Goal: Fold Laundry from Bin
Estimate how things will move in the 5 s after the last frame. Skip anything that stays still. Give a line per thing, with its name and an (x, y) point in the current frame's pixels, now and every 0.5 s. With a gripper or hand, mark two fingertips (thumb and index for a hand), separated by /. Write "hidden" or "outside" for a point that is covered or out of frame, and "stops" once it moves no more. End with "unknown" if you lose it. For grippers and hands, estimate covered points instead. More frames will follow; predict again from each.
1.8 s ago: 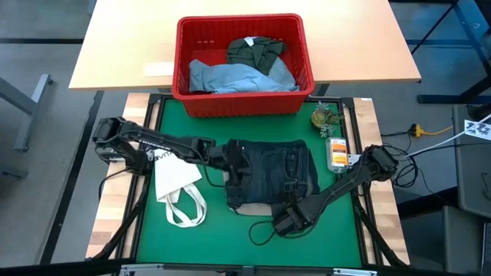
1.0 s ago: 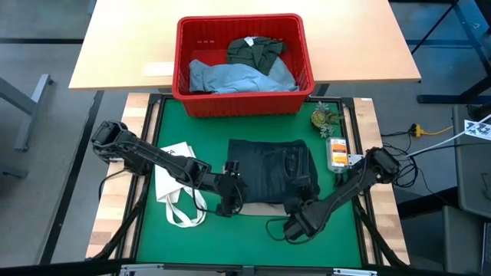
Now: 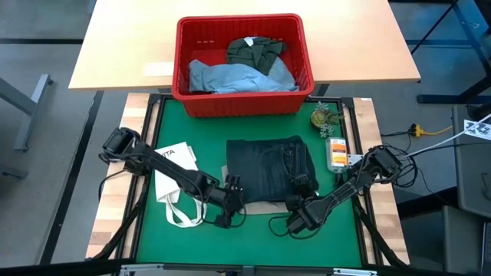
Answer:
folded dark blue jeans: (271, 169) (272, 169) (272, 170) (269, 175) (266, 180) (267, 183) stops
folded beige garment: (263, 189) (264, 188) (264, 189) (261, 194) (261, 197) stops
left gripper: (232, 176)/(240, 179) (233, 173)/(238, 175) (234, 170)/(237, 171) (237, 178)/(241, 180) (235, 188)/(239, 190) (232, 189)/(239, 192) (231, 174)/(243, 179) (233, 160)/(244, 170) (235, 163)/(241, 178) (236, 164)/(240, 180) (237, 164)/(241, 182)
right gripper: (295, 177)/(299, 176) (295, 177)/(299, 176) (295, 177)/(299, 176) (294, 178)/(299, 177) (293, 180)/(298, 179) (293, 181)/(299, 179) (295, 184)/(304, 181) (292, 186)/(304, 183) (284, 181)/(298, 179) (281, 179)/(296, 178) (287, 182)/(300, 177)

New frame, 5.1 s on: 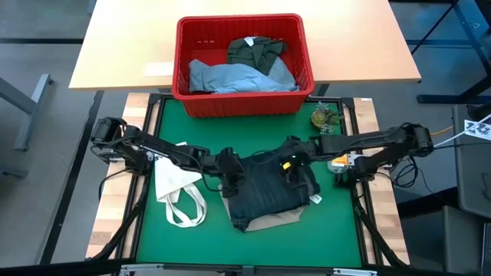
folded dark blue jeans: (269, 185) (268, 185) (268, 185) (267, 185) (267, 185) (267, 185) (273, 178) (280, 166) stops
folded beige garment: (262, 200) (262, 200) (262, 200) (262, 200) (262, 200) (262, 200) (268, 194) (275, 181) stops
left gripper: (237, 164)/(242, 182) (236, 176)/(239, 196) (236, 179)/(238, 199) (236, 178)/(236, 198) (236, 177)/(235, 198) (238, 181)/(235, 198) (239, 181)/(237, 198) (241, 185)/(240, 195) (240, 158)/(239, 167) (230, 91)/(234, 98) (232, 89)/(236, 97)
right gripper: (288, 182)/(301, 177) (289, 193)/(293, 181) (287, 198)/(289, 184) (283, 200)/(285, 186) (279, 202)/(281, 188) (270, 200)/(271, 192) (270, 197)/(271, 192) (274, 181)/(274, 177) (275, 179)/(278, 168) (274, 174)/(277, 159) (270, 114)/(276, 101)

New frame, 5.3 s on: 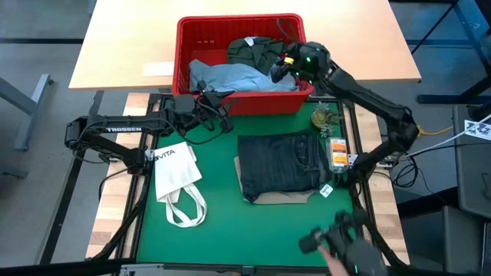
light blue jeans: (242, 79) (242, 79) (242, 79) (242, 79) (242, 79) (241, 77) (241, 75) (242, 70) (248, 61) (262, 65) (283, 78)
left gripper: (234, 91)/(237, 99) (234, 91)/(237, 99) (234, 92)/(237, 100) (236, 94)/(238, 101) (236, 94)/(239, 102) (236, 94)/(239, 102) (236, 94)/(239, 102) (232, 92)/(234, 99) (221, 85)/(224, 92) stops
right gripper: (268, 71)/(275, 59) (257, 71)/(265, 59) (253, 74)/(261, 64) (253, 77)/(259, 69) (253, 77)/(256, 73) (249, 69)/(251, 66) (244, 59)/(246, 56) (246, 46)/(248, 43) (260, 28)/(262, 25) (283, 35)/(285, 31) (313, 58)/(315, 54)
human hand: (319, 247)/(332, 245) (305, 223)/(320, 219) (300, 219)/(314, 214) (298, 218)/(312, 213) (301, 216)/(310, 212) (298, 211)/(307, 206) (293, 204)/(303, 200) (304, 212)/(315, 208) (340, 244)/(350, 238) outside outside

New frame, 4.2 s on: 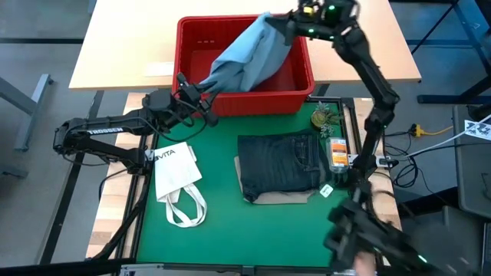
light blue jeans: (250, 57) (270, 70) (291, 83) (305, 94) (309, 101) (314, 108) (309, 112) (302, 116) (295, 120) (276, 126) (263, 129)
left gripper: (216, 82)/(220, 90) (217, 84)/(221, 91) (218, 86)/(222, 93) (222, 92)/(225, 100) (230, 107)/(232, 116) (238, 121)/(238, 132) (241, 123)/(241, 133) (243, 122)/(243, 130) (244, 121)/(244, 126) (237, 145)/(237, 148) (228, 159)/(227, 163)
right gripper: (265, 21)/(267, 18) (295, 44)/(297, 40) (325, 67)/(327, 63) (346, 83)/(347, 79) (352, 88)/(354, 83) (359, 93)/(361, 88) (358, 90)/(360, 85) (354, 85)/(356, 80) (350, 80)/(351, 75) (311, 67)/(313, 64) (281, 68)/(283, 65)

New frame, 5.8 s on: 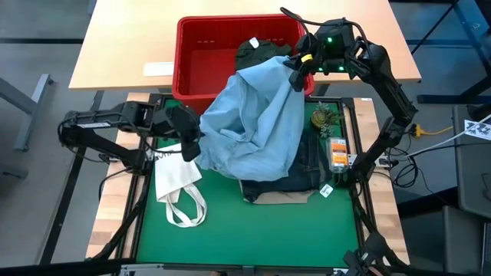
right gripper: (282, 64)/(284, 61) (285, 65)/(288, 55) (302, 64)/(303, 48) (308, 74)/(305, 55) (299, 118)/(298, 99) (289, 162)/(291, 143) (278, 187)/(284, 173) (272, 192)/(280, 182) (271, 185)/(278, 177) (270, 179)/(274, 174) (262, 178)/(264, 175)

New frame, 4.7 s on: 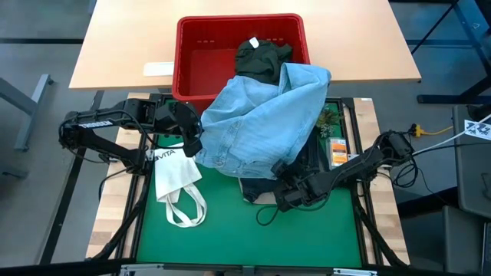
light blue jeans: (263, 122) (262, 125) (246, 140) (235, 156) stops
left gripper: (205, 130)/(204, 133) (205, 130)/(204, 133) (193, 117)/(192, 120) (175, 137)/(173, 140) (176, 136)/(171, 143) (181, 143)/(173, 157) (186, 171)/(182, 187) (192, 202)/(197, 217) (203, 219)/(207, 231) (206, 220)/(211, 231) (209, 220)/(213, 232)
right gripper: (270, 176)/(272, 173) (257, 179)/(259, 176) (238, 192)/(239, 189) (209, 223)/(209, 220) (203, 232)/(203, 229) stops

